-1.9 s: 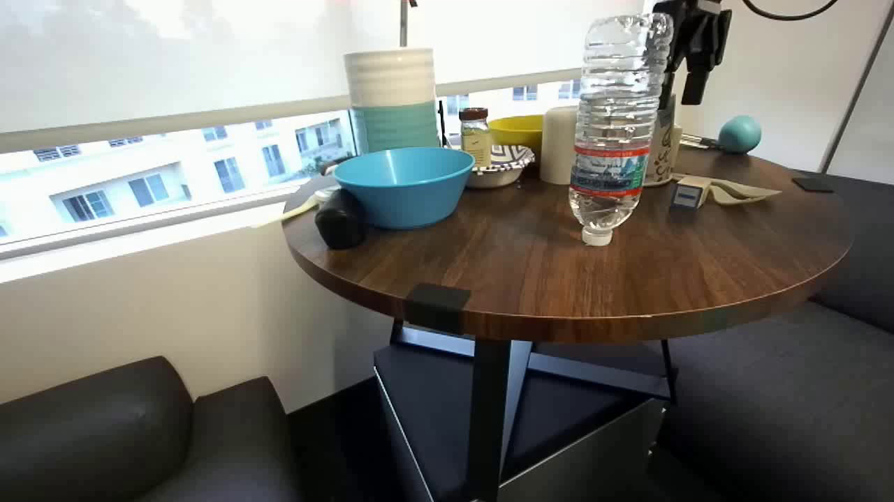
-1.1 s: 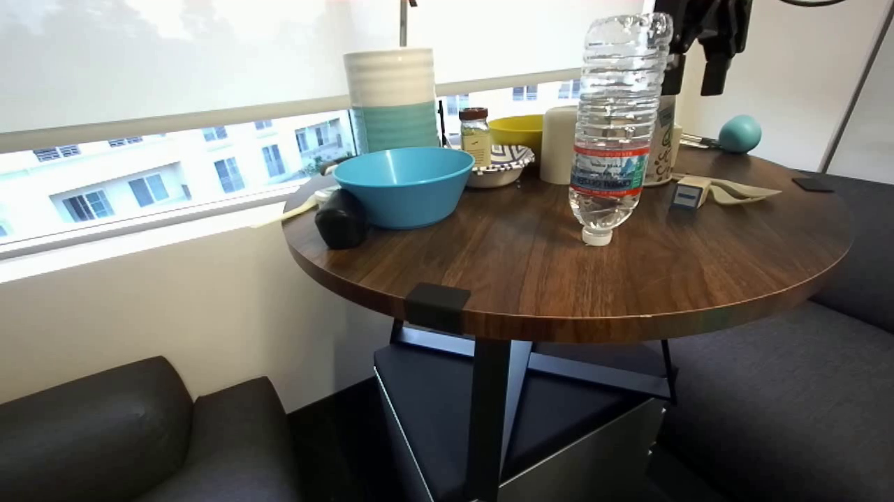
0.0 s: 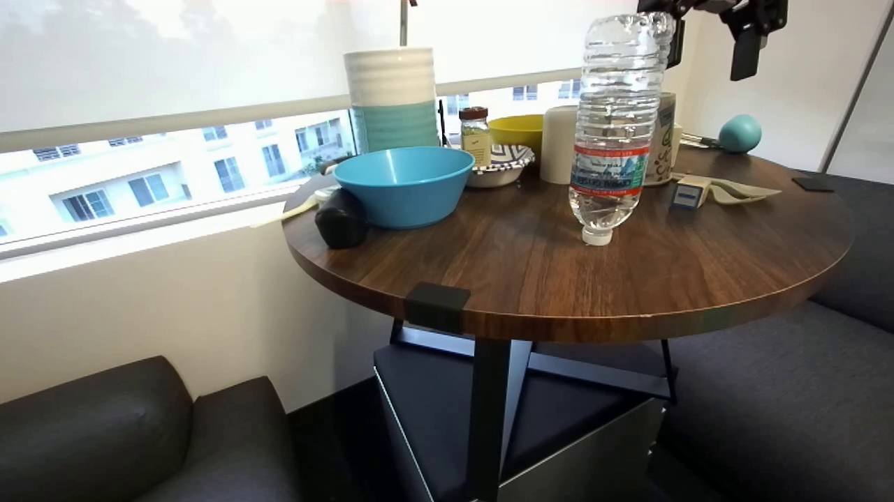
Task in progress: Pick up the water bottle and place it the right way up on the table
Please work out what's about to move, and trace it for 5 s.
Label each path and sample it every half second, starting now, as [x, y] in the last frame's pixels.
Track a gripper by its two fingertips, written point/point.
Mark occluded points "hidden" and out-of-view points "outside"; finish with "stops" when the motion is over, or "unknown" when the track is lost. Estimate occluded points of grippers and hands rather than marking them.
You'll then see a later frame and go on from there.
clear plastic water bottle: [615, 128] [615, 128] [615, 128] [613, 128] [606, 130] [606, 130] [607, 130] [610, 127] [615, 114] [636, 83] [622, 118]
gripper: [742, 79]/[672, 71] [735, 79]/[652, 71] [720, 99]/[619, 99] [696, 128]/[595, 124] [674, 142]/[575, 136] [665, 157]/[567, 152] [657, 161]/[564, 157] [635, 166]/[579, 163] [634, 163]/[584, 159] [654, 138]/[601, 138] [634, 162]/[587, 158]

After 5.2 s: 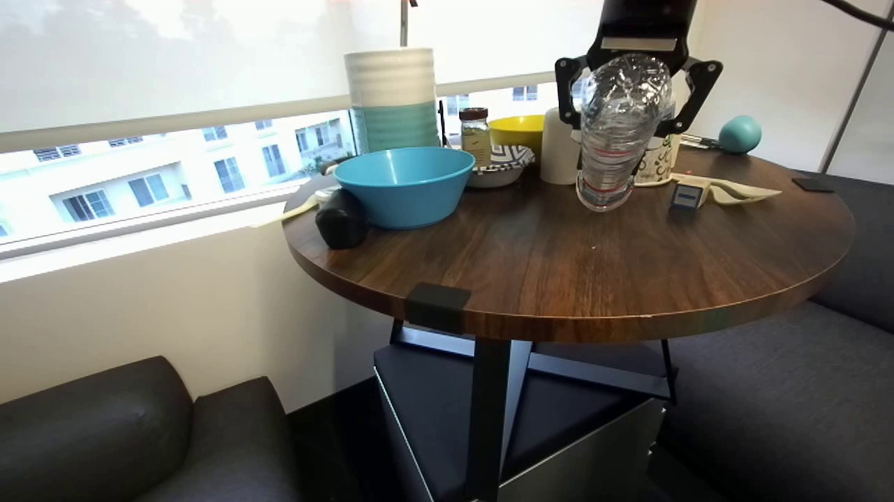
clear plastic water bottle: [616, 134] [613, 141] [602, 211] [603, 211] [604, 211] [605, 211] [605, 212] [604, 212] [606, 185] [610, 155] [609, 142]
gripper: [630, 176]/[585, 170] [629, 179]/[584, 172] [644, 189]/[584, 180] [658, 175]/[577, 164] [671, 157]/[589, 146] [672, 177]/[594, 165] [656, 192]/[594, 180] [643, 192]/[609, 186] [629, 173]/[600, 167] [633, 106]/[602, 103] [637, 59]/[607, 58]

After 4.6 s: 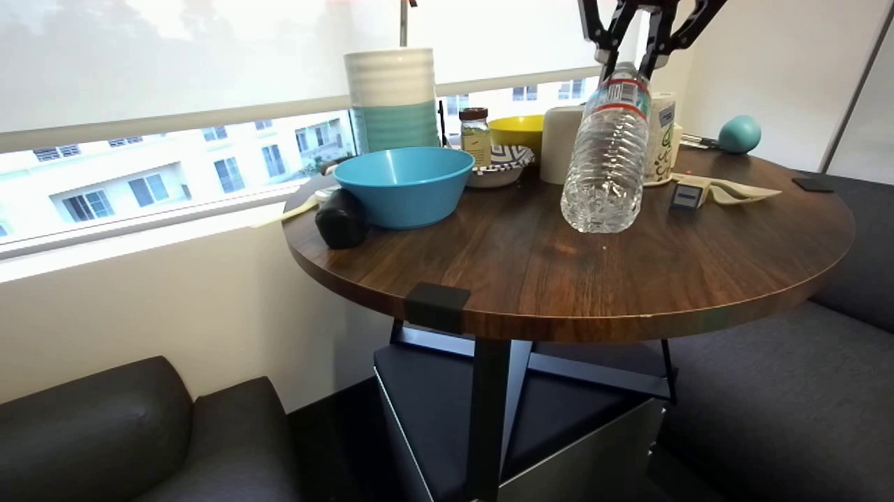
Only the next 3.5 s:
clear plastic water bottle: [610, 149] [608, 140] [606, 131] [608, 123] [612, 124] [615, 128] stops
gripper: [636, 94]/[606, 91] [635, 57]/[605, 57] [623, 57]/[594, 57] [629, 53]/[601, 56] [634, 47]/[605, 51] [640, 51]/[601, 58] [668, 22]/[586, 34] outside

